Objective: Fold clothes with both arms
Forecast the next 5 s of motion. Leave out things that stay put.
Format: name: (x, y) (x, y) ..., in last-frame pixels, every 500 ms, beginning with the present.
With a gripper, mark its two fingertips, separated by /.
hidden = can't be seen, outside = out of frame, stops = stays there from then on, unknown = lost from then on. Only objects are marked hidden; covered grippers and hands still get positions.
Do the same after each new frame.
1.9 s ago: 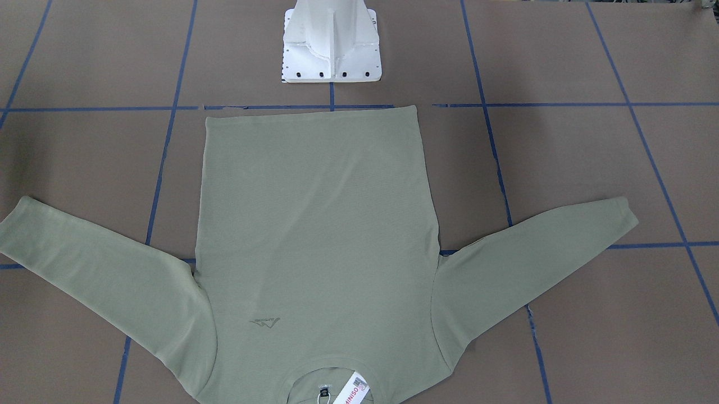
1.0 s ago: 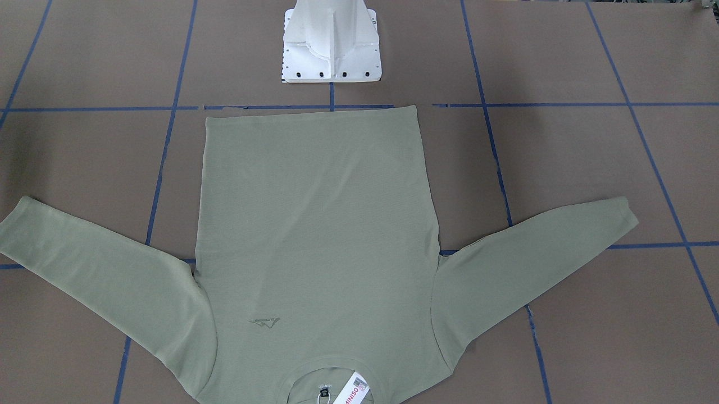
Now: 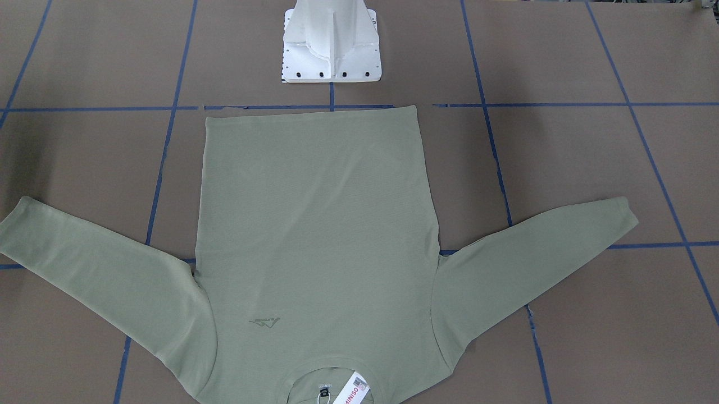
olive green long-sleeve shirt: (318, 269) (318, 269) (318, 269) (318, 269) (318, 269) (318, 269) (329, 269) (340, 269) (342, 268) stops
robot's right gripper: outside outside (0, 240)/outside (5, 239)/outside outside (8, 235)/(7, 235) (89, 231)/(88, 231) (267, 240)/(266, 240) (401, 245)/(400, 245) (449, 244)/(432, 241) (482, 222)/(432, 217)

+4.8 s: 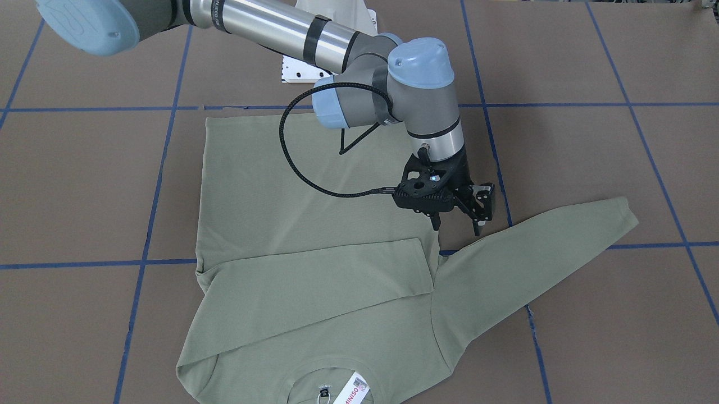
olive green long-sleeve shirt: (346, 267) (346, 267) (346, 267) (346, 267) (346, 267) (346, 267) (345, 267) (342, 267) (334, 267) (327, 267) (323, 266)
robot's left gripper: outside outside/(699, 181) (688, 215)/(654, 212) (647, 218)/(618, 217) (638, 218)/(614, 217) (636, 218)/(616, 217) (623, 220)/(622, 220) (591, 212)/(591, 212) (484, 210)/(483, 210) (331, 233)/(330, 234) (255, 230)/(254, 230)
robot's right gripper: (483, 230)/(442, 226) (421, 206)/(375, 201) (317, 180)/(277, 179) (295, 178)/(256, 176) (293, 178)/(255, 176) (293, 177)/(255, 176) (294, 177)/(255, 176) (273, 179)/(236, 177) (208, 198)/(171, 195) (136, 205)/(98, 202) (117, 203)/(80, 200)

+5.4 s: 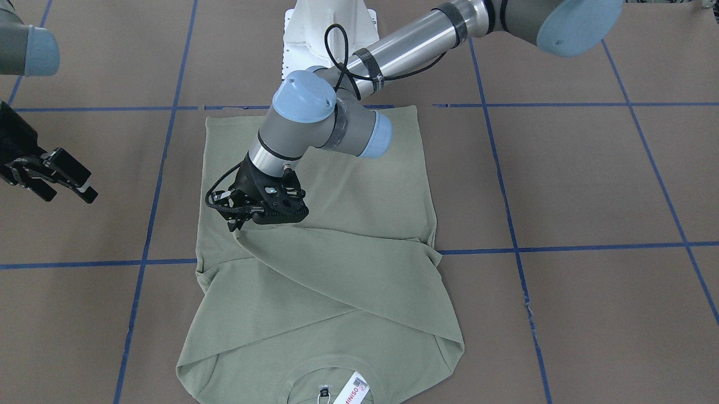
robot's left gripper: (234, 230)/(233, 230) (234, 234)/(207, 235) (276, 213)/(241, 214) (346, 194)/(315, 192) (388, 165)/(356, 160) (412, 149)/(380, 143) (415, 147)/(382, 141) (418, 145)/(385, 139) (421, 143)/(387, 137) (423, 142)/(390, 137) (418, 128)/(392, 129)
robot's right gripper: (95, 200)/(56, 199) (89, 200)/(50, 198) (108, 197)/(70, 195) (158, 189)/(123, 186) (182, 157)/(151, 152) (214, 137)/(189, 129) (222, 126)/(201, 117) (218, 125)/(204, 119) (215, 124)/(207, 120) (213, 119)/(213, 119) (217, 110)/(217, 110)

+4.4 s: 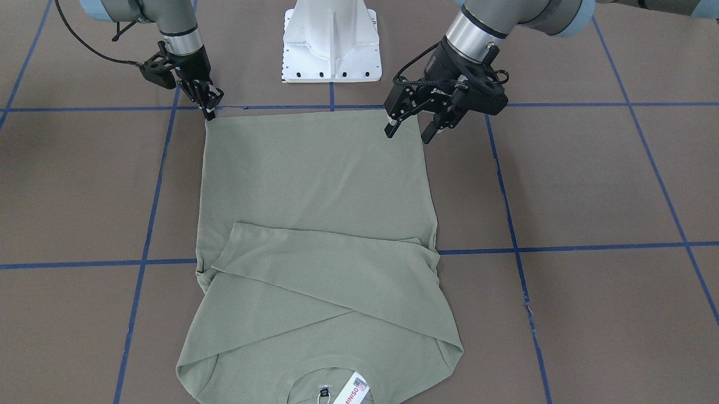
olive green long-sleeve shirt: (320, 266) (320, 265) (320, 265) (320, 265) (320, 265) (320, 265) (320, 265) (323, 256) (330, 234) (334, 227) (334, 242)
robot's left gripper: (422, 143)/(389, 137) (419, 130)/(391, 130) (424, 116)/(396, 120) (425, 104)/(400, 110) (420, 103)/(401, 108) (416, 104)/(402, 108) (410, 107)/(409, 107) (418, 90)/(417, 90) (426, 60)/(426, 60) (427, 41)/(426, 41) (422, 69)/(421, 69)
robot's right gripper: (212, 120)/(212, 120) (216, 111)/(216, 111) (217, 108)/(217, 108) (216, 109)/(216, 109) (216, 109)/(216, 109) (216, 109)/(215, 109) (215, 109)/(215, 109) (223, 97)/(223, 97) (240, 70)/(240, 70) (240, 59)/(240, 59) (220, 79)/(220, 79)

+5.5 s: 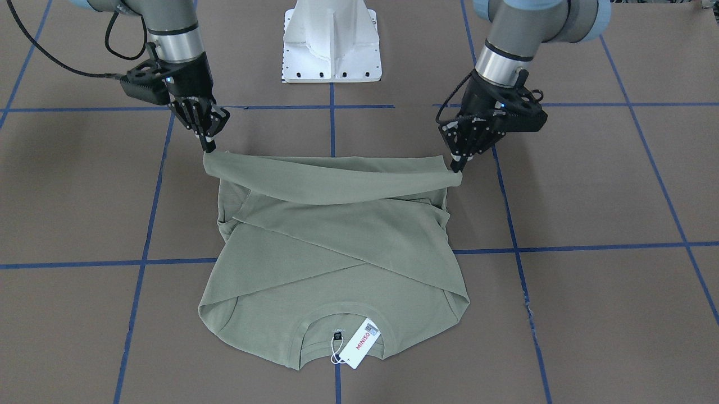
olive green long-sleeve shirt: (334, 257) (334, 264) (335, 270) (335, 272) (335, 272) (335, 272) (335, 272) (328, 263) (320, 253) (311, 240) (294, 211)
robot's left gripper: (455, 171)/(454, 171) (481, 256)/(481, 256) (483, 300)/(482, 300) (484, 307)/(479, 308) (484, 302)/(468, 304) (485, 297)/(468, 298) (485, 296)/(468, 298) (485, 296)/(468, 298) (484, 296)/(467, 297) (468, 274)/(452, 274) (430, 212)/(415, 211)
robot's right gripper: (210, 153)/(210, 153) (192, 241)/(191, 241) (195, 287)/(195, 287) (200, 292)/(199, 291) (220, 272)/(197, 262) (225, 232)/(203, 216) (232, 218)/(212, 202) (234, 211)/(220, 200) (227, 199)/(226, 199) (225, 132)/(225, 132) (237, 70)/(236, 70)

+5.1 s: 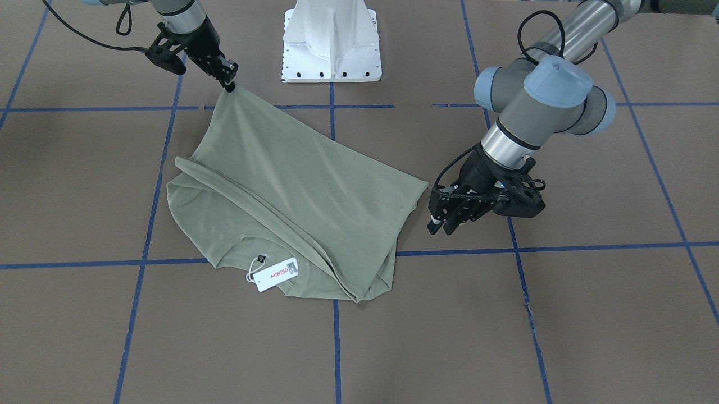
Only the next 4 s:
olive green long-sleeve shirt: (291, 205) (280, 167) (279, 163) (279, 163) (279, 163) (295, 179) (315, 199) (327, 215) (337, 230)
robot's left gripper: (420, 197)/(406, 196) (408, 169)/(389, 167) (412, 155)/(389, 156) (406, 153)/(385, 156) (406, 162)/(389, 165) (404, 171)/(403, 171) (427, 223)/(425, 223) (426, 318)/(424, 319) (446, 305)/(420, 307)
robot's right gripper: (240, 58)/(239, 58) (245, 42)/(227, 36) (235, 78)/(209, 65) (226, 115)/(202, 101) (225, 118)/(201, 105) (225, 118)/(201, 105) (225, 118)/(200, 105) (224, 121)/(200, 107) (246, 133)/(220, 122)

